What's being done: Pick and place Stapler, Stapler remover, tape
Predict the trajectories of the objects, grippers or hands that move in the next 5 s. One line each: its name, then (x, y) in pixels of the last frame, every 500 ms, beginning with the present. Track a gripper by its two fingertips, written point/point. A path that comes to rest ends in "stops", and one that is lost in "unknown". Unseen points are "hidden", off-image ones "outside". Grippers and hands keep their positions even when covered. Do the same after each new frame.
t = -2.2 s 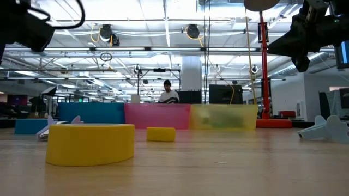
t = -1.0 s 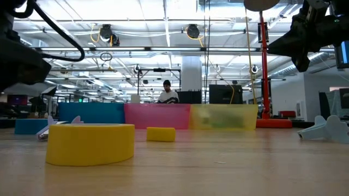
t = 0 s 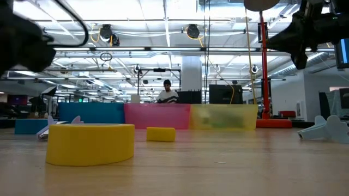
green staple remover: hidden (111, 37) (137, 31) (165, 24) (166, 24) (164, 27) (164, 26) (166, 25) (168, 27) (168, 28) (169, 30)
robot's left gripper: outside (111, 42)/(114, 35) (156, 24)/(158, 18) (166, 25)/(167, 19) (167, 24)/(168, 18) (166, 29)/(167, 23) (167, 27)/(168, 22) (167, 27)/(168, 22) (171, 30)/(172, 24) stops
robot's right gripper: (265, 44)/(265, 47) (236, 18)/(235, 22) (206, 21)/(204, 31) (180, 23)/(179, 41) (166, 23)/(166, 42) (166, 23)/(166, 43) (165, 17)/(164, 38) (164, 21)/(164, 38) (164, 26)/(164, 36) (164, 28)/(164, 34) (164, 29)/(164, 34)

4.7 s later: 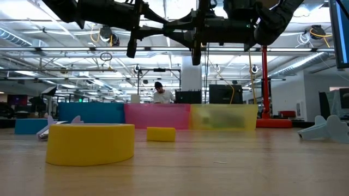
green staple remover: (168, 29) (169, 32) (169, 34) (169, 35) (170, 36) (170, 38) (173, 48) (187, 69) (205, 93) (222, 117) (228, 120)
robot's left gripper: (171, 30)/(172, 24) (171, 33)/(172, 24) (169, 40)/(173, 24) (169, 41)/(171, 32) (168, 43)/(171, 34) (168, 44)/(170, 35) (166, 47)/(168, 40) (164, 51)/(166, 43) (165, 50)/(167, 43) stops
robot's right gripper: (164, 28)/(164, 34) (164, 30)/(164, 35) (164, 34)/(164, 38) (164, 34)/(164, 38) (164, 34)/(164, 37) (164, 35)/(165, 39) (165, 45)/(166, 48) (194, 72)/(195, 74) (216, 97)/(218, 98) (215, 106)/(219, 108) (210, 80)/(214, 84)

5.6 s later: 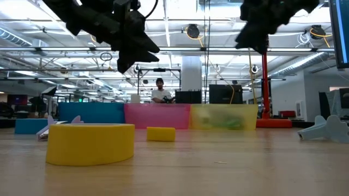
small yellow stapler: (161, 134) (161, 134) (161, 134) (161, 134) (161, 134) (161, 134) (161, 134) (162, 118) (178, 83) (209, 31) (209, 31)
robot's left gripper: (158, 60)/(159, 52) (157, 58)/(158, 50) (174, 67)/(177, 59) (169, 99)/(171, 94) (155, 105)/(153, 100) (157, 115)/(153, 111) (158, 138)/(154, 137) (157, 138)/(156, 137) (188, 76)/(189, 73) (210, 32)/(211, 28) (209, 32)/(211, 28)
robot's right gripper: (237, 42)/(237, 48) (282, 59)/(280, 65) (291, 66)/(288, 71) (299, 64)/(297, 70) (300, 63)/(297, 69) (299, 63)/(297, 69) (299, 62)/(296, 68) (295, 58)/(293, 64) (264, 22)/(261, 29) (233, 24)/(230, 34) (218, 23)/(215, 37)

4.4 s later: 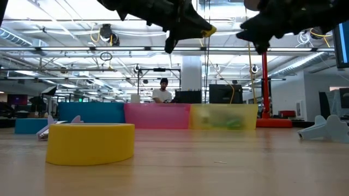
small yellow stapler: (209, 32) (209, 31) (209, 31) (208, 32) (208, 34) (207, 35) (208, 35) (208, 39) (209, 46) (211, 53) (212, 56)
robot's left gripper: (209, 33)/(211, 28) (209, 33)/(210, 29) (209, 32)/(211, 27) (209, 32)/(211, 28) (209, 33)/(210, 28) (208, 34)/(209, 30) (208, 34)/(210, 29) (207, 37)/(210, 29) (202, 47)/(208, 32) (195, 58)/(203, 43) (183, 74)/(191, 61)
robot's right gripper: (240, 27)/(236, 36) (221, 23)/(218, 37) (210, 25)/(208, 40) (205, 27)/(204, 38) (206, 31)/(205, 41) (207, 35)/(206, 44) (207, 37)/(207, 41) (207, 38)/(207, 42) (207, 44)/(207, 47) (209, 46)/(209, 48) (213, 58)/(213, 59)

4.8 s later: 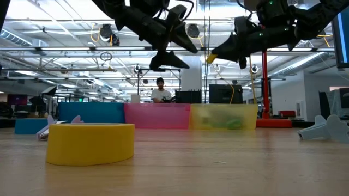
small yellow stapler: (212, 57) (213, 55) (214, 53) (206, 60) (200, 81) (203, 96) (204, 105) (203, 108) (204, 111) (204, 114) (204, 114)
robot's left gripper: (188, 68)/(197, 53) (180, 76)/(189, 64) (161, 76)/(168, 65) (135, 71)/(139, 59) (127, 65)/(129, 52) (126, 65)/(127, 52) (126, 65)/(127, 52) (127, 64)/(127, 50) (126, 64)/(127, 50) (126, 63)/(126, 48) (125, 63)/(124, 47)
robot's right gripper: (211, 54)/(212, 56) (214, 58)/(215, 59) (213, 50)/(214, 51) (205, 54)/(207, 56) (200, 79)/(202, 79) (201, 94)/(204, 94) (201, 100)/(205, 100) (201, 102)/(204, 103) (199, 100)/(205, 101) (198, 79)/(204, 82) (218, 63)/(223, 67)

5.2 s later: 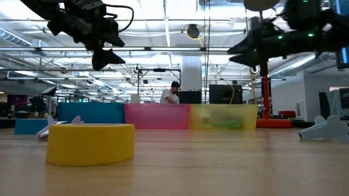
blue tape roll: (33, 126) (33, 126) (33, 126) (33, 126) (38, 121) (46, 112) (55, 103) (83, 77) (126, 40) (168, 3) (170, 4)
robot's left gripper: (125, 63)/(124, 46) (124, 62)/(125, 44) (110, 68)/(114, 49) (59, 92)/(69, 79) (36, 116)/(46, 111) (20, 133)/(25, 133) (29, 125)/(30, 125) (131, 30)/(132, 27) outside outside outside
robot's right gripper: (226, 53)/(229, 59) (245, 42)/(244, 50) (247, 39)/(245, 48) (247, 39)/(245, 48) (247, 39)/(245, 48) (247, 39)/(245, 48) (247, 38)/(245, 47) (235, 29)/(233, 37) (209, 24)/(207, 30) (188, 12)/(188, 22) (185, 6)/(184, 17)

